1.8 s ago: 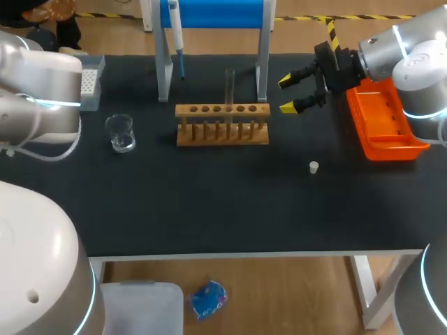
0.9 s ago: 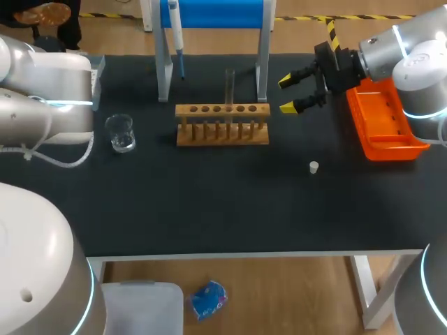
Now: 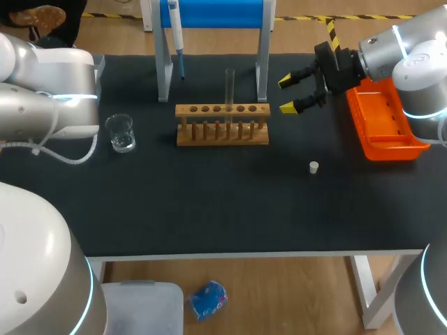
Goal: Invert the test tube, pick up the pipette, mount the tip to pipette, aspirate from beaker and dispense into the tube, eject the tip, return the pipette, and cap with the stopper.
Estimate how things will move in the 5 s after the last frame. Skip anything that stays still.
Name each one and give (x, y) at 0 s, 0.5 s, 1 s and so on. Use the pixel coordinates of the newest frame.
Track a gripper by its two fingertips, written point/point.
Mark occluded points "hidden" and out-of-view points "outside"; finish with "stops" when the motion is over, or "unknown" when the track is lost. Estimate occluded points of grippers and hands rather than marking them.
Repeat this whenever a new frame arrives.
translucent blue pipette tip: hidden hidden hidden hidden hidden hidden hidden hidden hidden (141, 61) (156, 70)
robot's left gripper: (68, 78)/(81, 78) (67, 77)/(80, 77) (69, 77)/(80, 78) (73, 78)/(75, 78) (73, 76)/(76, 76) (72, 69)/(74, 70) (69, 56)/(72, 56) (73, 45)/(75, 45) (74, 42)/(77, 43) (132, 45)/(134, 46) (132, 54)/(133, 56)

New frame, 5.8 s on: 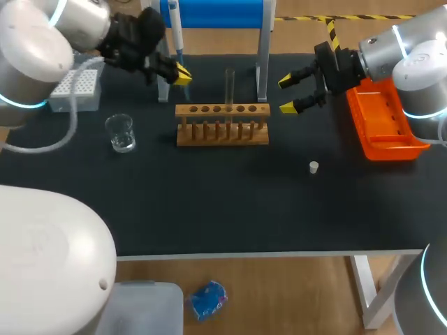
translucent blue pipette tip: (186, 88) (201, 96) (220, 98) (231, 98) stops
robot's left gripper: (189, 77)/(189, 79) (201, 83)/(202, 85) (230, 90)/(231, 92) (236, 88)/(236, 90) stops
robot's right gripper: (279, 110)/(277, 88) (279, 110)/(277, 88) (279, 110)/(277, 88) (279, 110)/(277, 88) (279, 110)/(277, 88) (279, 115)/(273, 91) (255, 128)/(248, 102) (236, 121)/(228, 96) (229, 116)/(222, 93) (222, 109)/(219, 99) (221, 105)/(220, 104)

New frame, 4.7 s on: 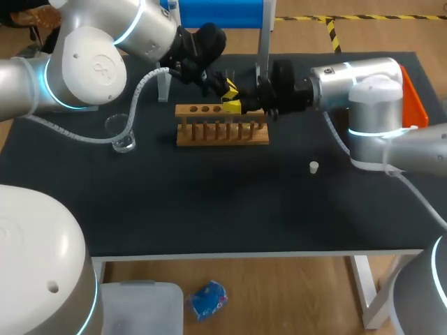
translucent blue pipette tip: (230, 100) (231, 100) (252, 99) (280, 102) (283, 105) stops
robot's left gripper: (235, 91)/(236, 93) (235, 89)/(237, 96) (232, 80)/(240, 105) (232, 80)/(240, 105) (232, 80)/(240, 105) (196, 60)/(211, 83) (149, 39)/(168, 58) (144, 36)/(164, 54) (142, 21)/(171, 30) (149, 20)/(181, 26) (152, 23)/(184, 26)
robot's right gripper: (221, 106)/(219, 101) (222, 104)/(221, 103) (243, 106)/(243, 105) (269, 108)/(269, 107) (272, 112)/(271, 110) stops

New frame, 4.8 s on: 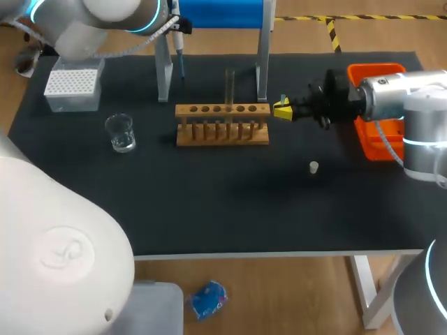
robot's left gripper: (152, 24)/(184, 27) (156, 19)/(189, 19) (161, 20)/(194, 19) (164, 18)/(196, 16) stops

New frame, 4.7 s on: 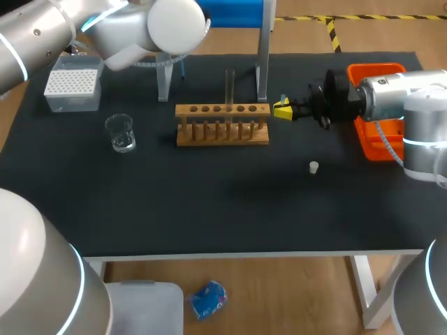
white and blue pipette: (177, 31) (177, 31) (177, 31) (179, 30) (179, 26) (176, 9) (173, 6) (168, 5) (151, 11) (153, 11) (152, 16)
robot's left gripper: (164, 16)/(195, 14) (163, 17)/(195, 15) (168, 16)/(192, 15) (174, 17)/(183, 16) (173, 11)/(182, 11) outside outside outside outside outside outside

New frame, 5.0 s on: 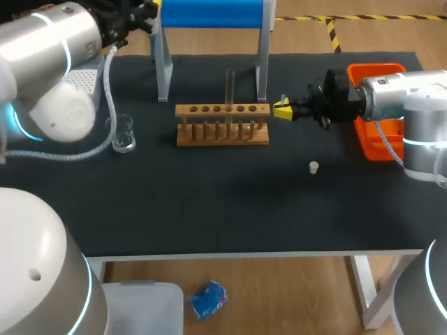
white and blue pipette: (152, 16) (147, 19) (149, 25) (152, 31) (157, 39) (170, 55) (180, 67) (189, 86) (176, 85) (184, 90) (197, 82)
robot's left gripper: outside outside/(153, 3) (151, 4)/(160, 8) (151, 21)/(160, 26) (156, 21)/(164, 27) (182, 34)/(185, 42) (187, 54)/(185, 63) (198, 74)/(192, 80) (184, 73)/(180, 80) (187, 76)/(184, 84) (210, 79)/(210, 87)

